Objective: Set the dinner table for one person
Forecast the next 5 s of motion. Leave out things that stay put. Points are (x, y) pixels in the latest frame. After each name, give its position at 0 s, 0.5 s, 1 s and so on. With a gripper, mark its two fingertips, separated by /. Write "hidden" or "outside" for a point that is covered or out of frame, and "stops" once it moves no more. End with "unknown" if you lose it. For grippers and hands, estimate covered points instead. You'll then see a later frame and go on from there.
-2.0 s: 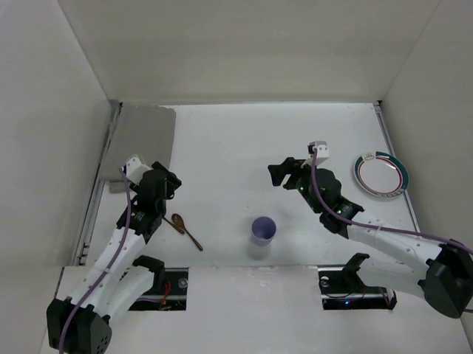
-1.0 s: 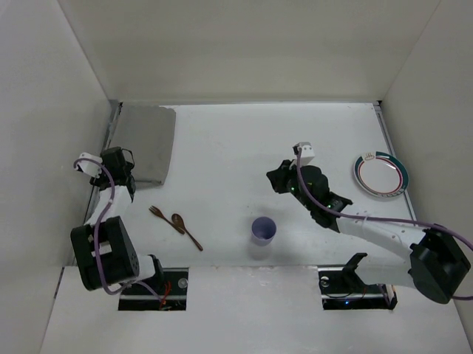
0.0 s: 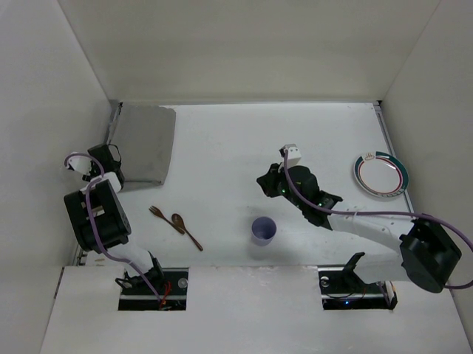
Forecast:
grey cloth placemat: (140, 145) (140, 145) (140, 145) (157, 136) (188, 132) (207, 141) (217, 145) (217, 145) (226, 144) (250, 139) (251, 139)
robot's left gripper: (107, 177)/(110, 167) (103, 187)/(105, 175) (105, 179)/(106, 174) (131, 139)/(132, 136) (256, 129)/(259, 128) (229, 130)/(240, 128) (162, 167)/(170, 158) (159, 172)/(166, 164) (171, 161)/(175, 156) (197, 141)/(201, 137) (190, 149)/(198, 142)
robot's right gripper: (257, 179)/(258, 179) (256, 180)/(257, 180) (252, 182)/(252, 182) (254, 178)/(254, 178) (286, 165)/(287, 165) (286, 157)/(297, 162) (282, 153)/(290, 160) (282, 154)/(288, 162) (288, 165)/(288, 165) (306, 172)/(306, 172) (306, 167)/(309, 174)

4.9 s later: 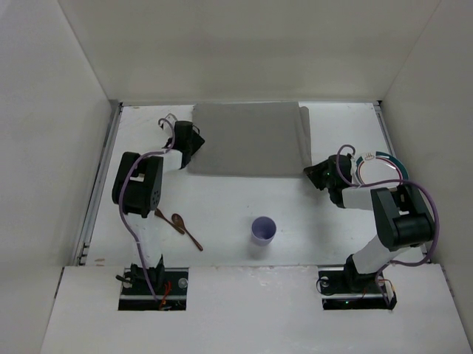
white plate with green rim: (381, 174) (381, 174) (381, 174) (381, 174) (379, 171) (378, 165) (358, 136) (294, 136) (252, 139) stops
robot's left gripper: (193, 146)/(201, 139) (194, 162)/(199, 159) (219, 180)/(224, 178) (217, 181)/(229, 179) (217, 182)/(230, 180) (217, 181)/(229, 179) (214, 181)/(227, 179) (215, 178)/(227, 176) (203, 171)/(215, 168) (204, 173)/(216, 170) (208, 175)/(219, 173)
robot's right gripper: (306, 169)/(308, 173) (311, 174)/(315, 179) (366, 176)/(370, 185) (386, 186)/(388, 199) (384, 185)/(385, 197) (387, 182)/(387, 182) (371, 159)/(371, 159) (283, 137)/(283, 137) (272, 148)/(272, 148) (275, 147)/(285, 156) (282, 183)/(284, 183)

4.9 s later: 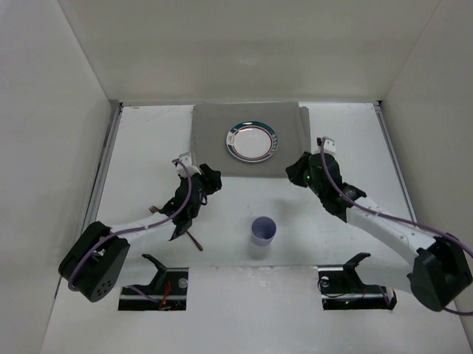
purple cup: (263, 230) (263, 230) (262, 206) (273, 163) (287, 121) (289, 110) stops
robot's left gripper: (207, 174)/(218, 171) (208, 177)/(219, 174) (208, 177)/(219, 174) (208, 178)/(220, 174) (208, 178)/(219, 175) (206, 178)/(217, 174) (204, 178)/(214, 175) (198, 182)/(202, 180) (183, 222)/(188, 220) (185, 233)/(192, 229) (186, 234)/(193, 231)
robot's right gripper: (287, 169)/(287, 169) (267, 220)/(278, 215) (273, 210)/(273, 210) (293, 102)/(293, 102) (304, 108)/(304, 108) (297, 108)/(303, 109) (298, 98)/(309, 100) (301, 120)/(301, 120) (275, 183)/(275, 183) (270, 185)/(271, 185) (267, 188)/(268, 188)

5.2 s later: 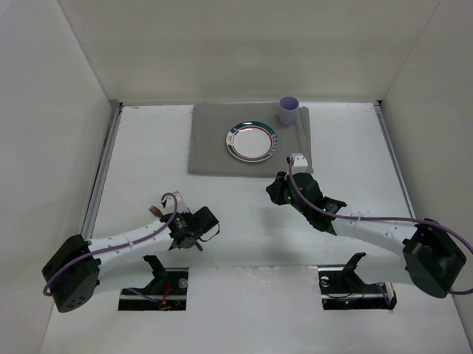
wooden spoon: (186, 232) (188, 232) (213, 203) (260, 165) (288, 145) stops
robot's left gripper: (186, 234)/(193, 230) (188, 231)/(191, 230) (214, 200)/(217, 199) (279, 146)/(282, 145) (289, 143)/(292, 142) (286, 149)/(291, 148) (278, 146)/(286, 145) (189, 178)/(197, 173) (160, 215)/(166, 209) (160, 216)/(165, 212) (163, 211)/(166, 208)
robot's right gripper: (267, 188)/(268, 188) (265, 186)/(273, 185) (288, 175)/(295, 177) (310, 173)/(311, 174) (312, 173)/(317, 176) (312, 173)/(317, 176) (311, 173)/(315, 176) (297, 180)/(301, 181) (292, 182)/(297, 183) stops

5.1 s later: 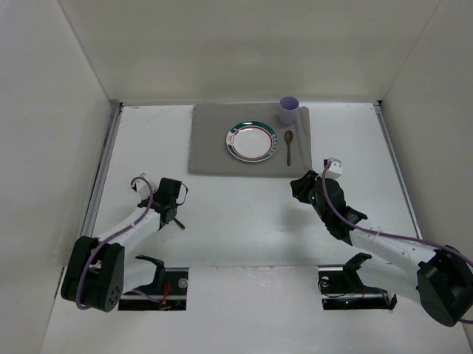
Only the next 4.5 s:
wooden fork: (168, 214) (173, 210) (189, 184) (212, 146) (211, 149) stops
robot's left gripper: (163, 210)/(166, 207) (168, 209)/(171, 206) (188, 172)/(192, 170) (209, 137)/(213, 137) (210, 142)/(213, 143) (211, 146)/(215, 146) (205, 146)/(217, 146) (190, 136)/(218, 131) (157, 196)/(181, 181) (149, 221)/(170, 201)

